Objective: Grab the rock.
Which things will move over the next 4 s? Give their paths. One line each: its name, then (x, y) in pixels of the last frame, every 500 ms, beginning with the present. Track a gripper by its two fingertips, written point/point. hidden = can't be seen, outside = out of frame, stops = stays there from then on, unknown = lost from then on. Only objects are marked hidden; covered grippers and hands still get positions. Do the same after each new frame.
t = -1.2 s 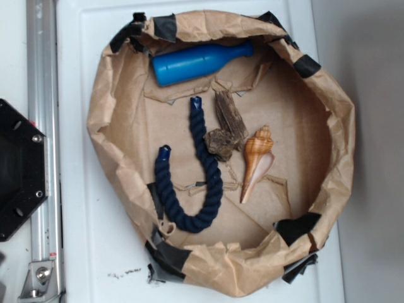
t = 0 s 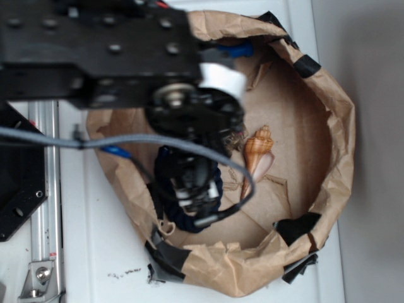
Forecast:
brown rock: (220, 145) hidden hidden hidden hidden hidden hidden hidden (211, 105)
orange spiral seashell: (258, 160) (258, 160) (258, 160) (258, 160) (261, 160) (270, 161) (276, 162) stops
robot's right gripper: (182, 131)/(199, 197) (199, 123)/(221, 179) (198, 120)/(221, 173) (203, 108)/(228, 159) (216, 106)/(238, 156) (239, 115)/(252, 157) (221, 123)/(227, 162) (224, 103)/(227, 154) (249, 107)/(250, 161)

